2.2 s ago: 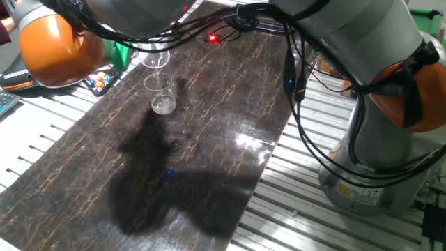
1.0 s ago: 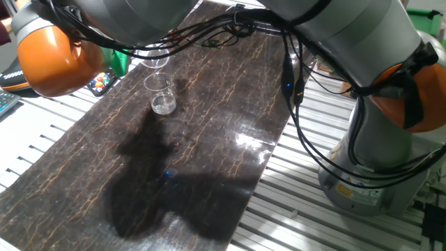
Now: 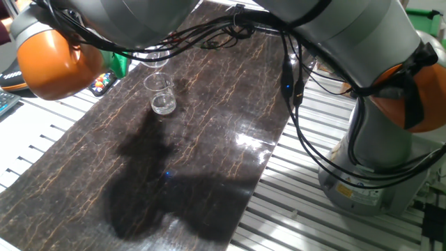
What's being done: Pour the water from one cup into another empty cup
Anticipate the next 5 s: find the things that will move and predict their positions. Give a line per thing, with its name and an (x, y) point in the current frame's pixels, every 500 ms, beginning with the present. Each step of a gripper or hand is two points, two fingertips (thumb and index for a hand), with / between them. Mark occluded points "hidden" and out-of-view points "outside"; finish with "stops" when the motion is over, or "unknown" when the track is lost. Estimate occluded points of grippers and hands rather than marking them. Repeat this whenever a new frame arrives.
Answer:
clear plastic cup with handle: (155, 47) (155, 47) (155, 46) (152, 46) (146, 50) (139, 53) (135, 58) (130, 65) (127, 77) (125, 86) (123, 93)
human hand: outside outside outside outside outside (24, 3)/(33, 1) (23, 6)/(31, 4) (23, 9)/(31, 6) (23, 11)/(31, 9) (23, 13)/(31, 12) (23, 15)/(32, 15)
gripper: (133, 48)/(134, 42) (133, 47)/(134, 42) (135, 47)/(136, 41) (134, 43)/(137, 38) (129, 41)/(132, 36) (121, 45)/(126, 41) (117, 50)/(122, 46) (113, 55)/(118, 52) (112, 63)/(118, 61) (111, 71)/(118, 70) (111, 78)/(118, 77)

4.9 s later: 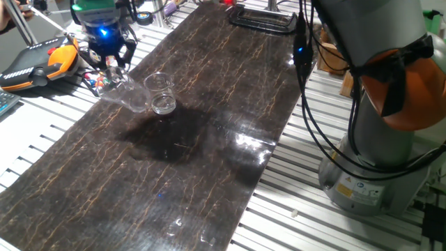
clear plastic cup with handle: (123, 92) (123, 97) (123, 103) (123, 108) (124, 112) (125, 116) (126, 118) (127, 120) stops
human hand: (23, 15)/(32, 14) (22, 15)/(33, 17) (21, 15)/(33, 20) (20, 14)/(35, 24) (20, 13)/(35, 26) (21, 13)/(36, 27) stops
gripper: (111, 76)/(118, 75) (112, 83)/(118, 83) (113, 90)/(119, 89) (114, 95)/(121, 95) (116, 98)/(122, 98) (117, 102)/(124, 102) (119, 104)/(125, 105) (119, 106)/(126, 107) (120, 107)/(126, 107) stops

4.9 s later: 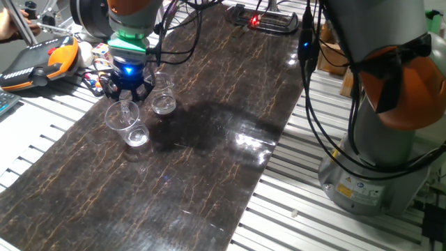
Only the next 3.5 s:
human hand: (24, 13)/(38, 29) (24, 14)/(38, 29) (24, 14)/(37, 28) (23, 13)/(36, 25) (23, 11)/(35, 18) (24, 8)/(35, 8) (28, 4)/(37, 2) (30, 2)/(40, 1)
gripper: (119, 108)/(129, 109) (116, 106)/(131, 107) (115, 104)/(131, 103) (114, 99)/(129, 96) (116, 86)/(125, 84) (127, 68)/(127, 68) (136, 54)/(136, 54) (144, 47)/(144, 47)

